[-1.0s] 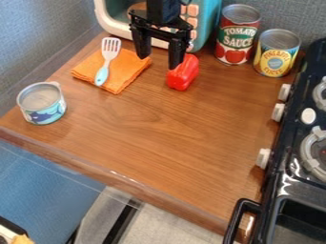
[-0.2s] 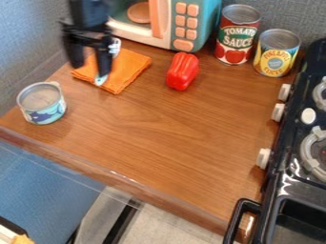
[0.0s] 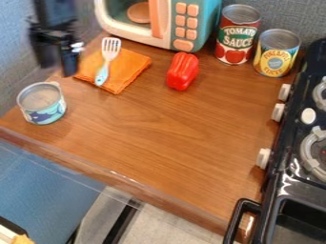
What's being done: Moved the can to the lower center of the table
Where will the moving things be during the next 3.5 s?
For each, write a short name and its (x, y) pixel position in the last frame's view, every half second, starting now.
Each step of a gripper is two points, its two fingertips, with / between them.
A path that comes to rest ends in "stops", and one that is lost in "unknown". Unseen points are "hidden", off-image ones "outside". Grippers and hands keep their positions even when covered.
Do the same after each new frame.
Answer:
blue tuna can: (42, 103) (42, 103) (42, 103) (44, 104) (52, 109) (74, 122) (121, 149) (132, 156)
black robot gripper: (46, 68)/(69, 76) (8, 69)/(13, 76) (0, 74)/(1, 84) (0, 82)/(9, 95) (2, 89)/(21, 105) (17, 98)/(45, 115) (74, 109)/(103, 129) (85, 118)/(115, 138)

